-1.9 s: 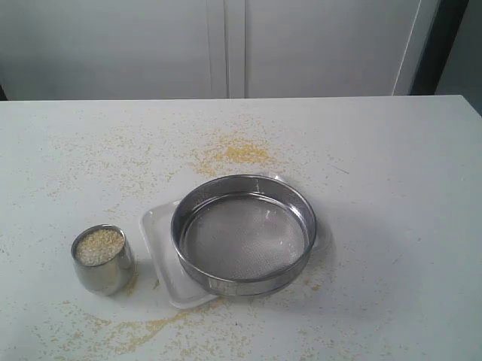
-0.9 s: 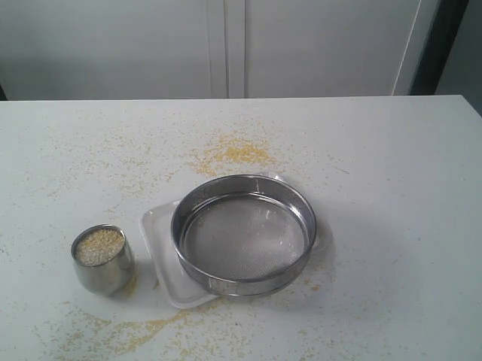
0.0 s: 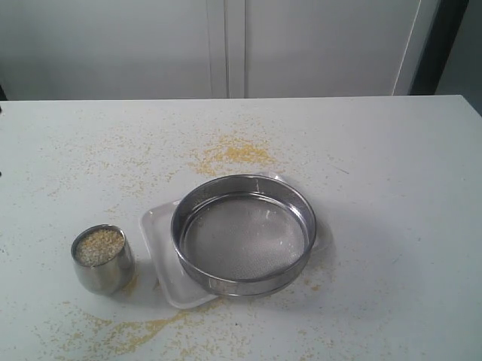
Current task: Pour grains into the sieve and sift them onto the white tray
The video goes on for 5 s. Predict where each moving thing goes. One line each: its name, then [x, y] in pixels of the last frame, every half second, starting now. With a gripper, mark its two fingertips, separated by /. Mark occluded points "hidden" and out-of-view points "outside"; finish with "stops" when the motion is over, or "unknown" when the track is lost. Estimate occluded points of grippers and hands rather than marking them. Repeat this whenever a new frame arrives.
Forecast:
small steel cup: [103, 259] [103, 259] [103, 259] [103, 259] [103, 259] [105, 259] [106, 260] [89, 233] [84, 180] [115, 149] [167, 143]
robot's left gripper: outside [72, 140]/[111, 171] [97, 179]/[144, 214] [104, 204]/[150, 235] [107, 226]/[150, 256] [108, 240]/[150, 269] [112, 245]/[146, 271] [90, 221]/[130, 242] [86, 173]/[129, 189] [115, 146]/[161, 169] [168, 136]/[214, 158]

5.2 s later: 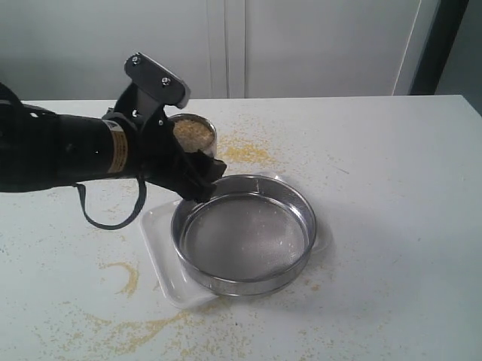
small steel cup: [190, 143] [208, 154] [211, 156] [211, 156] [213, 154] [221, 158] [221, 163] stops
robot's left gripper: [186, 140]/[231, 166] [202, 146]/[242, 181] [205, 144]/[240, 186] [206, 142]/[242, 185] [202, 138]/[238, 181] [214, 139]/[243, 186] [223, 140]/[245, 192] [225, 140]/[244, 193] [226, 139]/[242, 194] stops

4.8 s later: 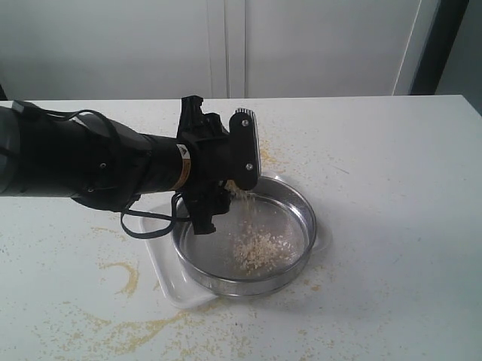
small steel cup: [218, 165] [218, 165] [217, 165] [216, 165] [215, 165] [215, 165] [214, 166] [212, 170] [210, 174] [212, 172] [213, 168]
robot's left gripper: [228, 139]/[241, 195] [229, 139]/[240, 195] [230, 138]/[239, 195] [231, 138]/[238, 195] [232, 138]/[237, 195] [233, 138]/[236, 196] [233, 137]/[234, 195] [224, 136]/[222, 192] [221, 146]/[219, 200] [225, 141]/[221, 195] [226, 140]/[220, 194]

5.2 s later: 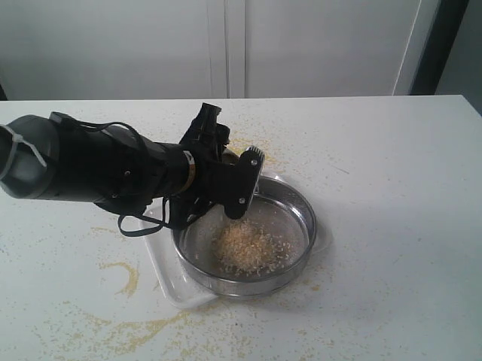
robot's left gripper: [227, 141]/[219, 194] [229, 141]/[218, 194] [229, 141]/[217, 194] [230, 141]/[216, 193] [231, 142]/[215, 193] [232, 142]/[214, 193] [234, 143]/[212, 192] [235, 143]/[211, 191] [236, 144]/[210, 190] [238, 145]/[208, 189] [240, 147]/[207, 188]

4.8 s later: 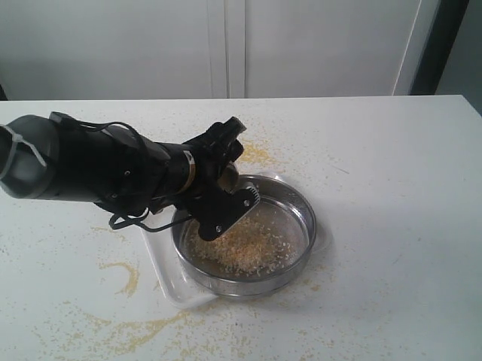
small steel cup: [211, 165] [211, 165] [212, 164] [209, 162] [215, 161] [225, 147] [224, 142] [222, 137] [219, 134] [194, 132] [162, 129]
robot's left gripper: [240, 146]/[207, 188] [240, 142]/[207, 183] [241, 146]/[202, 181] [241, 146]/[201, 180] [249, 144]/[206, 177] [259, 131]/[214, 162] [254, 128]/[207, 158] [264, 123]/[221, 159] [237, 106]/[221, 162] [188, 110]/[207, 169] [156, 109]/[202, 144]

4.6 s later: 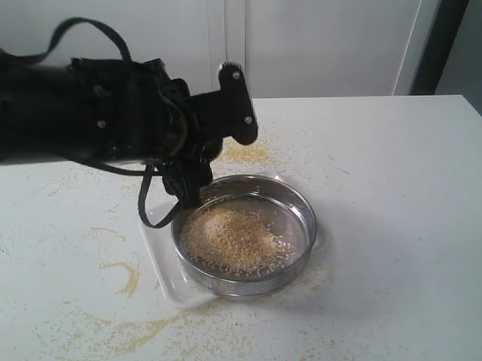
small steel cup: [188, 132] [156, 129] [123, 126] [90, 123] [98, 151] [102, 165] [105, 169] [107, 174] stops
robot's left gripper: [182, 111]/[207, 167] [152, 108]/[200, 138] [104, 121]/[154, 131] [83, 125]/[130, 125] [90, 152]/[134, 150] [93, 169]/[135, 165] [97, 170]/[139, 167] [97, 170]/[139, 167] [93, 170]/[144, 165] [91, 161]/[144, 157] [71, 124]/[115, 123]

